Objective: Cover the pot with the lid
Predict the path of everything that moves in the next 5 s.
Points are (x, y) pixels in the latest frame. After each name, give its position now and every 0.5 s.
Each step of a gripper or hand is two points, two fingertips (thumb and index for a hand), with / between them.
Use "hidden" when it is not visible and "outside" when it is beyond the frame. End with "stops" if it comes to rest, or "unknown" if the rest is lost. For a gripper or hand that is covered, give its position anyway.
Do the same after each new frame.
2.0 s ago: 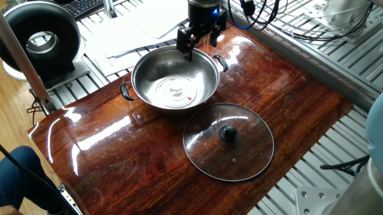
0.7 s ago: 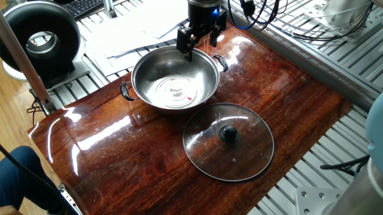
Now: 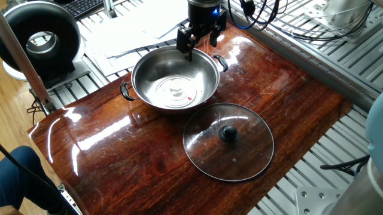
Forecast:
hand on the left: outside outside outside outside outside (29, 196)/(37, 185) (67, 165)/(69, 155) (78, 150)/(81, 145) stops
hand on the right: outside outside outside outside outside outside (107, 201)/(133, 193) (157, 176)/(179, 174) (159, 174)/(178, 175) (163, 170)/(182, 171) (174, 158)/(196, 157)
gripper: (190, 60)/(212, 47) (190, 60)/(212, 47) (208, 64)/(209, 64) (214, 68)/(214, 68) (211, 67)/(211, 66) (212, 78)/(212, 78) (217, 86)/(217, 86) (220, 88)/(220, 88) (223, 87)/(223, 86) (218, 95)/(222, 92) (217, 107)/(227, 98)

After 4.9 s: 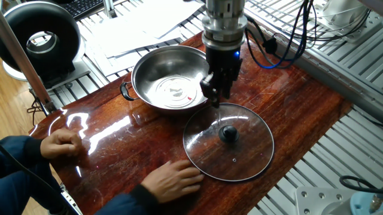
glass lid with black knob: (229, 142) (248, 120) (262, 102) (264, 97) stops
hand on the right: (169, 162)/(191, 162) (194, 140)/(213, 139) (209, 122)/(228, 119) (198, 122)/(215, 119) (176, 138)/(191, 134) (153, 162)/(167, 158) (130, 187)/(143, 183) (116, 202)/(128, 197) stops
gripper: (215, 106)/(226, 97) (224, 111)/(233, 101) (237, 108)/(243, 97) (249, 99)/(252, 88) (253, 92)/(253, 91) (254, 91)/(254, 91) (252, 89)/(259, 74) (266, 82)/(270, 68) (271, 88)/(274, 75) (269, 92)/(272, 78) (265, 94)/(268, 82)

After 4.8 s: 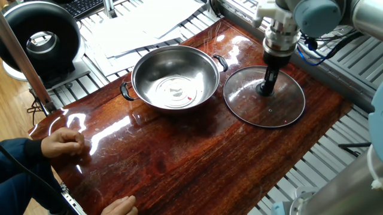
glass lid with black knob: (264, 97) (265, 95) (269, 92) (279, 85) (286, 79) (273, 82) (259, 84) (254, 87) (251, 89) (248, 92) (239, 99)
steel pot with black handles: (175, 79) (175, 79) (175, 79) (175, 79) (178, 84) (191, 109) (205, 134) (208, 139) stops
hand on the left: (80, 147)/(83, 144) (80, 147)/(83, 144) (80, 147)/(83, 144) (82, 145)/(86, 140) (97, 137)/(102, 123) (122, 139)/(127, 125) (148, 141)/(152, 126) (133, 140)/(137, 128) (108, 139)/(113, 130) (84, 138)/(89, 132) (79, 137)/(84, 133)
gripper: (266, 94)/(269, 80) (265, 91)/(266, 85) (267, 86)/(267, 86) (278, 78)/(278, 78) (288, 69)/(288, 69) (276, 68)/(276, 67) (259, 73)/(259, 73) (253, 80)/(253, 80) (257, 76)/(257, 76) (252, 81)/(252, 81) (247, 85)/(247, 84)

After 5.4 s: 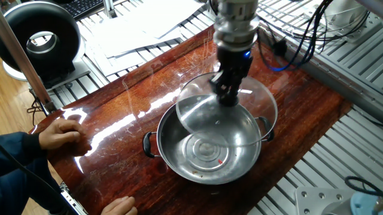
glass lid with black knob: (227, 109) (215, 122) (210, 131) (209, 136) stops
hand on the left: (79, 137)/(84, 133) (79, 137)/(84, 133) (79, 137)/(84, 133) (79, 137)/(84, 133) (79, 137)/(84, 133) (79, 137)/(84, 133) (79, 137)/(84, 133) (79, 137)/(84, 133) (79, 137)/(84, 133) (83, 138)/(89, 133) (104, 144)/(113, 135)
gripper: (229, 98)/(230, 98) (219, 111)/(219, 111) (212, 121)/(213, 121) (210, 126)/(211, 125) (211, 126)/(212, 126) (211, 129)/(211, 128) (211, 129)/(212, 129) (201, 132)/(217, 122) (199, 125)/(217, 114) (224, 97)/(224, 96) (238, 80)/(238, 79)

